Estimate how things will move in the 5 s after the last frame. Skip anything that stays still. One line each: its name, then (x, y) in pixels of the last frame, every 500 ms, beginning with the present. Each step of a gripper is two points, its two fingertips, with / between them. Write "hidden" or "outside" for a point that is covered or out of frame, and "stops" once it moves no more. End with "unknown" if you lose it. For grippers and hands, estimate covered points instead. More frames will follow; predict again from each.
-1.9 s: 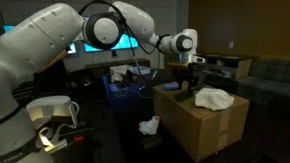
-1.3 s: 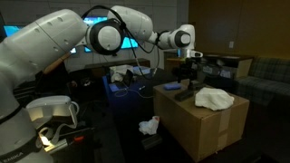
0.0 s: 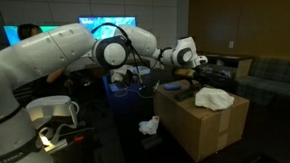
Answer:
black rectangular block: (197, 87) (197, 87) (197, 87) (196, 85) (195, 76) (192, 71) (183, 81) (173, 90) (168, 106) (166, 128) (165, 143)
gripper: (204, 89)/(193, 86) (204, 90)/(192, 88) (200, 91)/(193, 89) (199, 88)/(192, 86) (198, 78)/(190, 77) (200, 68)/(192, 67) (191, 74)/(184, 72) (175, 87)/(169, 84) (163, 109)/(158, 104) (163, 129)/(159, 123) (160, 142)/(157, 135)

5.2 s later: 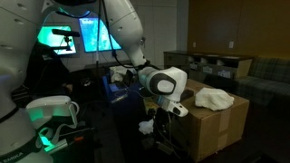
black rectangular block: (164, 148) (161, 148) (153, 157) (153, 155) (156, 159) hidden hidden hidden hidden hidden hidden
gripper: (156, 146)/(154, 139) (153, 148)/(151, 140) (148, 159)/(145, 150) (144, 155)/(143, 148) (150, 161)/(149, 155) outside/(156, 157) (157, 153)/(152, 141) (151, 142)/(143, 132) (144, 142)/(135, 133) (146, 146)/(137, 137) (152, 147)/(143, 138)

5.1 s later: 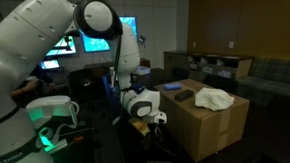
black rectangular block: (152, 142) (152, 142) (152, 142) (152, 142) (152, 141) (152, 135) (150, 127) (152, 115) (161, 99) (179, 91) (188, 91)
gripper: (153, 147)/(143, 138) (154, 150)/(144, 140) (152, 151)/(142, 141) (151, 151)/(143, 143) (150, 150)/(144, 144) (148, 148)/(142, 141) (142, 139)/(136, 132) (146, 120)/(140, 115) (160, 103)/(153, 100) (175, 96)/(168, 93) (188, 96)/(181, 94)

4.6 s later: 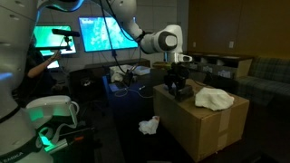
black rectangular block: (183, 92) (189, 91) (190, 89) (190, 88) (190, 89) (193, 90) (195, 90) stops
gripper: (179, 96)/(171, 94) (190, 95)/(183, 93) (193, 88)/(186, 87) (191, 88)/(184, 87) (192, 89)/(185, 88) (194, 92)/(186, 91) (195, 93)/(187, 91) (196, 91)/(189, 90) (199, 89)/(187, 87) (193, 79)/(182, 77) (182, 79)/(171, 77)

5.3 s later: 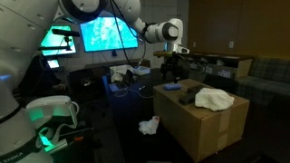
blue eraser: (172, 86) (172, 86) (172, 86) (172, 86) (172, 86) (173, 87) (173, 87) (174, 87) (176, 87) stops
gripper: (176, 83)/(165, 81) (175, 87)/(165, 83) (167, 83)/(159, 79) (168, 82)/(162, 79) (171, 87)/(164, 84) (174, 88)/(168, 85) (179, 87)/(172, 83) (181, 88)/(174, 84) (185, 90)/(177, 86) (185, 91)/(180, 88) (182, 90)/(181, 89)

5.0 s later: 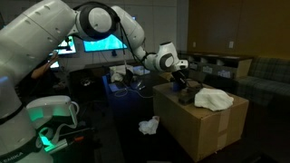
blue eraser: (178, 86) (171, 84) (165, 81) (159, 84) (148, 91) (138, 101) (137, 115) (143, 127) (151, 133) (157, 139) (159, 146)
gripper: (182, 90)/(181, 89) (176, 88)/(175, 88) (171, 85)/(169, 85) (165, 90)/(163, 89) (153, 98)/(152, 97) (143, 109)/(142, 108) (142, 123)/(141, 122) (148, 135)/(147, 133) (155, 140)/(154, 139) (162, 145)/(161, 143) (166, 147)/(162, 139)

